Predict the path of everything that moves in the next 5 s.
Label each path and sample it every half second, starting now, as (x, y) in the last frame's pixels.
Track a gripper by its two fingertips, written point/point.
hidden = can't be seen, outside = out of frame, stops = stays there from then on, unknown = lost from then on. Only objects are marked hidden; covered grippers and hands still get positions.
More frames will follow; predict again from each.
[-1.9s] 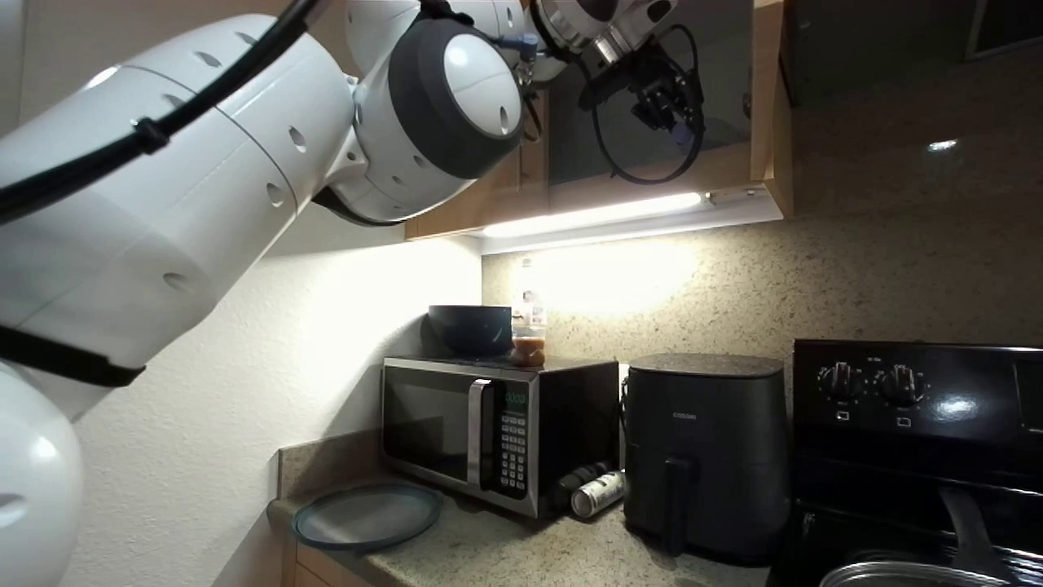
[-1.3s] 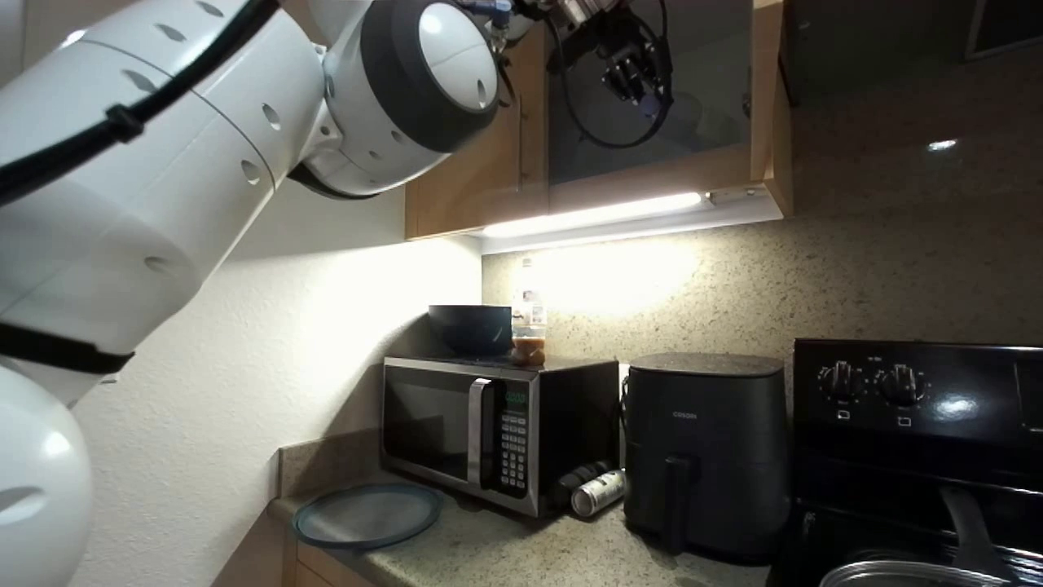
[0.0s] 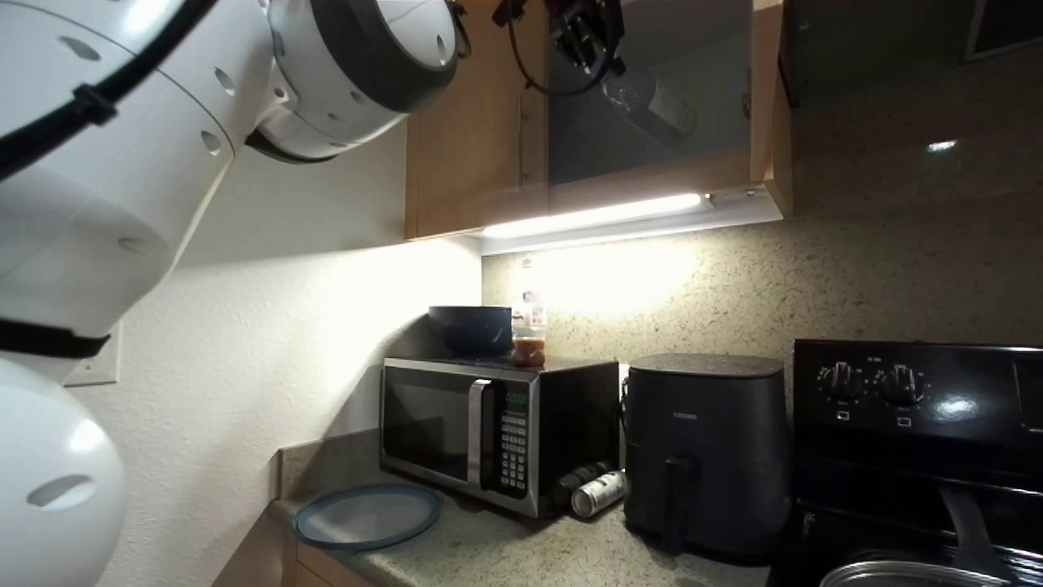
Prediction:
clear water bottle with blue cap: (649, 104) (644, 111) (596, 117) (572, 129) (547, 140) (523, 150) (515, 157) (523, 187) (530, 232) (533, 259) (525, 287)
gripper: (623, 72)/(608, 82) (622, 82)/(607, 90) (574, 77)/(559, 86) (512, 62)/(500, 72) (511, 63)/(499, 73) (496, 99)/(484, 108) (489, 103)/(477, 113) (496, 121)/(484, 129) (510, 187)/(499, 193) (514, 206)/(503, 213) (509, 229)/(497, 234)

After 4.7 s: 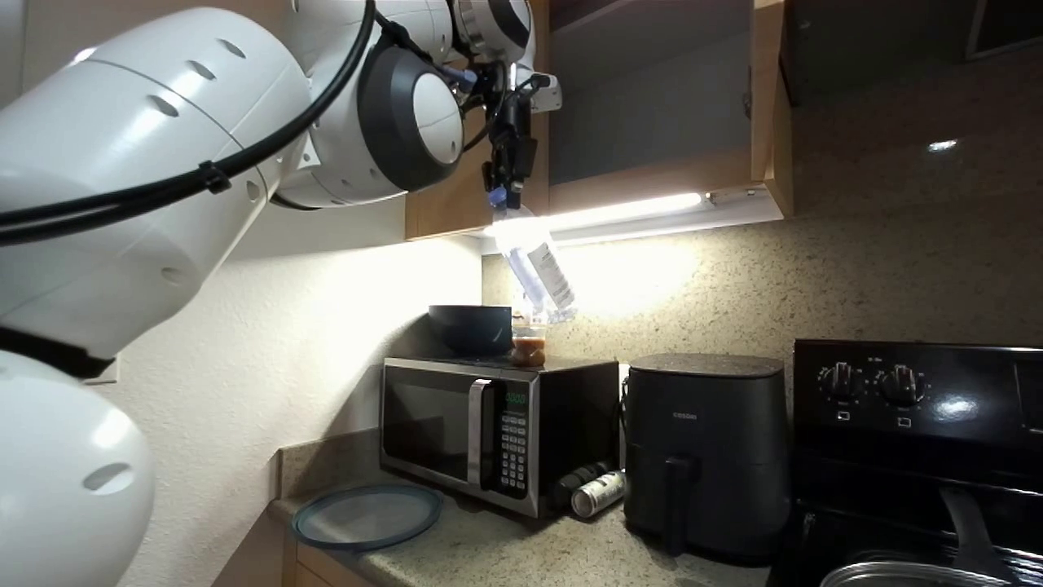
clear water bottle with blue cap: (533, 261) (519, 307) (512, 318) (504, 325) (497, 333) (504, 347) (479, 360) (463, 347) (446, 334) (415, 302) (409, 295)
gripper: (514, 208)/(502, 215) (510, 253)/(498, 256) (501, 255)/(488, 259) (466, 209)/(452, 218) (492, 253)/(480, 260) (500, 270)/(489, 276) (486, 290)/(475, 293) (467, 276)/(458, 279) (461, 270)/(452, 273) (412, 224)/(406, 230) (406, 220)/(401, 227)

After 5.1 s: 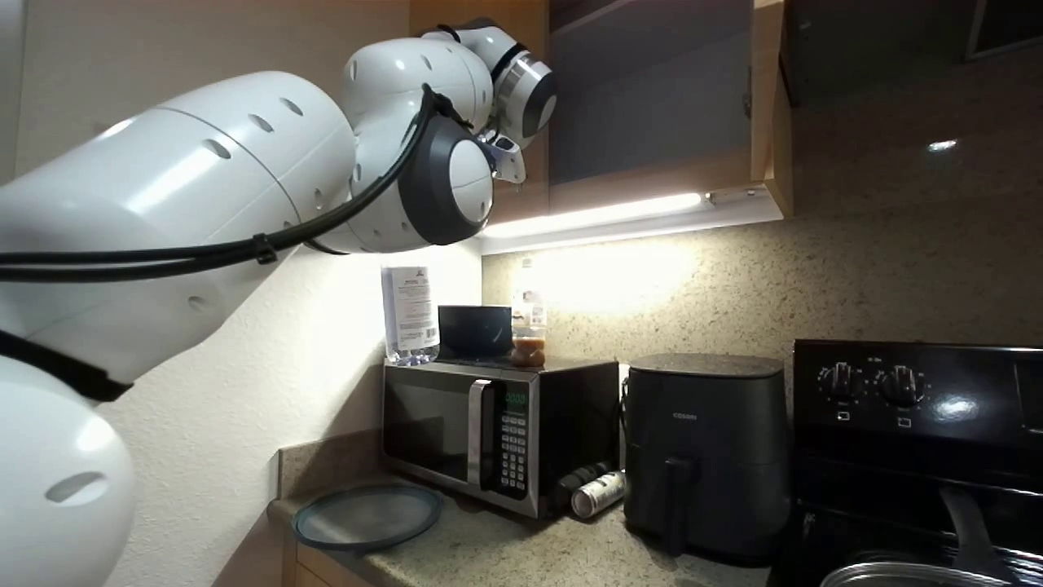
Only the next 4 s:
clear water bottle with blue cap: (409, 295) (379, 270) (381, 263) (436, 288) (476, 300) (478, 299) (466, 308) (454, 337) (445, 359)
gripper: (406, 221)/(402, 228) (372, 198)/(376, 209) (361, 192)/(370, 202) (409, 225)/(421, 233) (444, 247)/(454, 250) (453, 254)/(457, 253) (442, 253)/(445, 251) (440, 281)/(443, 280) (439, 278)/(444, 276)

